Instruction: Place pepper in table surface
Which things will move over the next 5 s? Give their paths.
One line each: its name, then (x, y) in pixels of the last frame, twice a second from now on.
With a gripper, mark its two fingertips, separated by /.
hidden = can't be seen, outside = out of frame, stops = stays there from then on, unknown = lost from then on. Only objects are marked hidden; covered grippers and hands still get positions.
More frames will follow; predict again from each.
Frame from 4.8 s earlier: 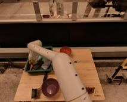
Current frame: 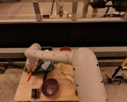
red chili pepper: (30, 75) (30, 75) (28, 76) (27, 78) (27, 80) (28, 82) (28, 84) (28, 86) (28, 87) (28, 89) (28, 89)
robot's right gripper: (31, 70)/(30, 70) (31, 70)/(30, 70) (29, 70)/(28, 70) (27, 73)/(26, 73) (26, 77)/(26, 77) (26, 83)/(25, 83) (26, 84)/(24, 85) (30, 83)/(21, 88) (31, 83)/(21, 88) (30, 83)/(22, 87) (30, 83)/(22, 87)

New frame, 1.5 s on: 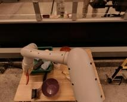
red chili pepper: (27, 78) (27, 80) (28, 82) (28, 84) (28, 86) (28, 87) (28, 89) stops
robot's right gripper: (27, 73)/(26, 73) (26, 77)/(26, 77) (26, 83)/(25, 83) (26, 84)/(24, 85) (30, 83)/(21, 88) stops

